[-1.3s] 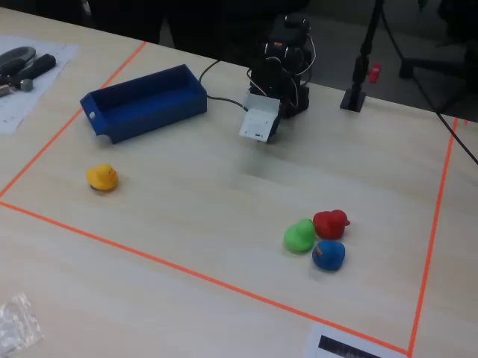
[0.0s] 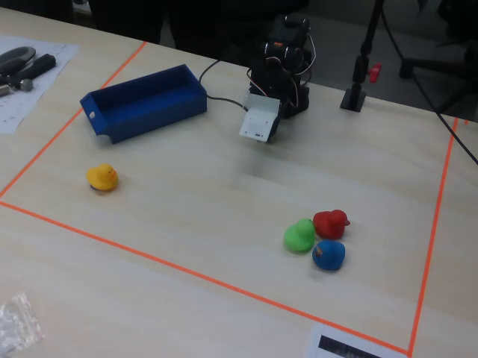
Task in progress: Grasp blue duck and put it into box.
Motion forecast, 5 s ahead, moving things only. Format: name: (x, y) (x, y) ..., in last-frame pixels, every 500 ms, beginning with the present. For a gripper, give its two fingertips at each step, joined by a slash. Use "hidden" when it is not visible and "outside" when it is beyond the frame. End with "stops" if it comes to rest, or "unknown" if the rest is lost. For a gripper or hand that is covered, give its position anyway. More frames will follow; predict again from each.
blue duck: (329, 255) (329, 255) (329, 255) (329, 255) (329, 255) (329, 255) (329, 255) (328, 254) (323, 252) (270, 195) (171, 89)
gripper: (260, 142)/(262, 142) (260, 142)/(261, 142) (260, 141)/(260, 141) (285, 135)/(286, 135) (326, 207)/(355, 205) (343, 241)/(373, 238) (320, 255)/(349, 255) (316, 258)/(344, 258) (308, 262)/(329, 264) (282, 254)/(288, 255) (138, 72)/(141, 74)

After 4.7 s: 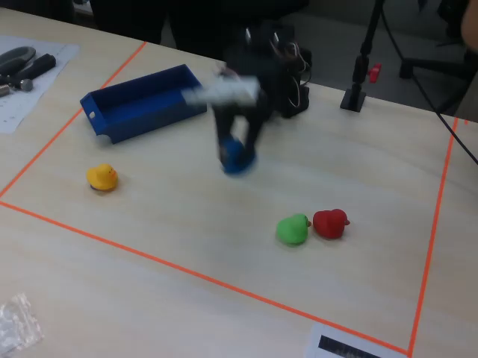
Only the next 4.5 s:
blue duck: (238, 157) (126, 43) (139, 71) (153, 100) (157, 106) stops
gripper: (231, 180)/(236, 180) (119, 50)/(119, 52) (145, 74)/(144, 77) (147, 100)/(147, 102) (143, 101)/(142, 111) (88, 74)/(88, 74) (248, 134)/(248, 134) (259, 137)/(259, 137) (260, 141)/(260, 141) (260, 141)/(262, 142)

